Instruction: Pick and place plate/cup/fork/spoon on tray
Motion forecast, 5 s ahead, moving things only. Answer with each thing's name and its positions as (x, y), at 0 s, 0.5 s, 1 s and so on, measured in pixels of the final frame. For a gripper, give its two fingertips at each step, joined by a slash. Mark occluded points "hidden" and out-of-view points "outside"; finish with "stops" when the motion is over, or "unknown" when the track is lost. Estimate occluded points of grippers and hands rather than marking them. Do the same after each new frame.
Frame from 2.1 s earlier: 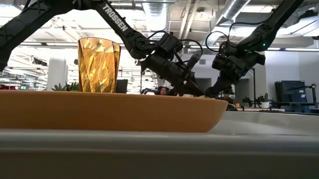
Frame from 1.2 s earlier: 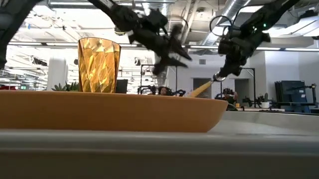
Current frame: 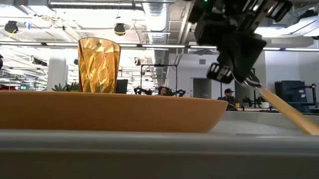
spoon with yellow handle: (279, 104) (259, 115) (245, 121) (243, 123) (240, 125) (237, 125) (237, 124) (237, 124) (238, 124) (244, 125) (261, 125)
robot's right gripper: (240, 78)/(240, 78) (227, 98)/(226, 99) (222, 116)/(221, 117) (223, 118)/(220, 120) (222, 121)/(217, 125) (215, 110)/(205, 115) (204, 89)/(203, 90) (211, 105)/(211, 105) (237, 116)/(236, 116) (229, 120)/(229, 120) (226, 110)/(226, 110)

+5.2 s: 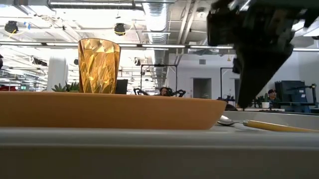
spoon with yellow handle: (268, 125) (268, 125) (259, 125) (252, 124) (245, 124) stops
robot's right gripper: (243, 107)/(242, 107) (273, 121)/(273, 121) (273, 125)/(272, 125) (281, 126)/(281, 126) (290, 133)/(290, 133) (286, 119)/(286, 120) (258, 115)/(258, 116) (245, 111)/(245, 112) (241, 111)/(241, 111) (238, 114)/(238, 115) (242, 117)/(242, 118)

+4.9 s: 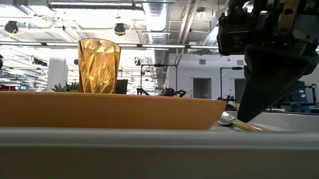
fork with peach handle: hidden hidden hidden hidden hidden hidden hidden (309, 94) (283, 107) (285, 120) (286, 123)
robot's right gripper: (242, 117)/(242, 118) (245, 118)/(245, 118) (251, 123)/(251, 124) (301, 80)/(303, 83) outside outside outside outside (262, 109)/(267, 110) (272, 126)/(278, 127) (277, 126)/(283, 127)

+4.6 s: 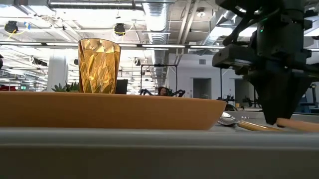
robot's left gripper: outside outside outside (118, 0)/outside (118, 0)/outside outside outside outside (88, 18)/(84, 4) (88, 37)/(84, 23) (89, 44)/(86, 32)
robot's right gripper: (272, 125)/(278, 126) (277, 126)/(283, 127) (276, 126)/(283, 127) (274, 125)/(283, 127) (271, 125)/(286, 127) (249, 68)/(260, 74) outside (253, 9)/(253, 16) (257, 30)/(255, 38) (256, 38)/(254, 45) (256, 41)/(254, 47)

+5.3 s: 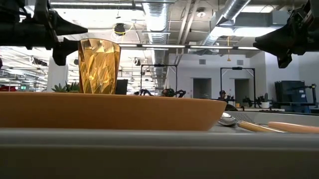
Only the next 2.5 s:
robot's left gripper: (90, 44)/(88, 32) (89, 52)/(88, 41) stops

